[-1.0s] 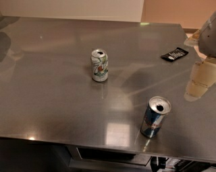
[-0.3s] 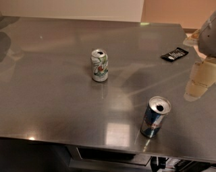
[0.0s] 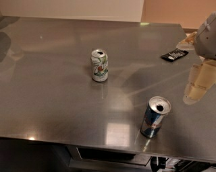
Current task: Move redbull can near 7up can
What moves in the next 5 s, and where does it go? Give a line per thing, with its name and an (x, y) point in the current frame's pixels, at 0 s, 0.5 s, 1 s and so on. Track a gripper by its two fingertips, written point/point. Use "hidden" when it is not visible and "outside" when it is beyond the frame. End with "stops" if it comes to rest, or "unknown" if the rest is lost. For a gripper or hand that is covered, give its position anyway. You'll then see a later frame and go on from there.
blue and silver Red Bull can: (155, 117) (155, 117) (155, 117) (155, 117) (155, 117) (153, 112) (150, 107) (140, 91) (130, 75) (126, 71) (121, 67)
robot gripper: (177, 47)/(187, 102) (165, 60)/(187, 115) (154, 70)/(183, 131) (149, 80)/(174, 141) (146, 89)/(166, 139) (146, 89)/(158, 125) (145, 89)/(151, 111) (137, 74)/(139, 92) (128, 58)/(128, 73) (124, 56)/(122, 69) (119, 53)/(116, 64)

